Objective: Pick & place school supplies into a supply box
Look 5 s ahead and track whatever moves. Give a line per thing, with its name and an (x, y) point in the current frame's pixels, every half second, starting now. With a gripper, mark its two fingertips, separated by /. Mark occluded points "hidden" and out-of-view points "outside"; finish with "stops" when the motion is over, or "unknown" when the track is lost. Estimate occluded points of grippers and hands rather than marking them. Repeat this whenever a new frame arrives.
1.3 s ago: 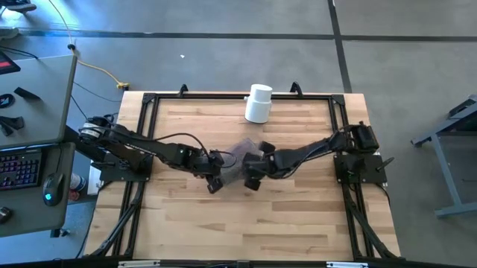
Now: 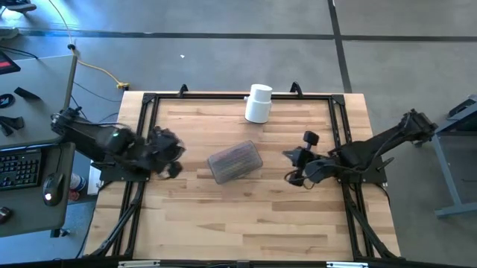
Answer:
robot's left gripper: (187, 149)/(188, 150) (182, 160)/(182, 161) (174, 152)/(174, 154) (183, 165)/(182, 166) (182, 172)/(182, 174) stops
robot's right gripper: (282, 153)/(282, 153) (288, 158)/(288, 158) (295, 157)/(295, 157) stops

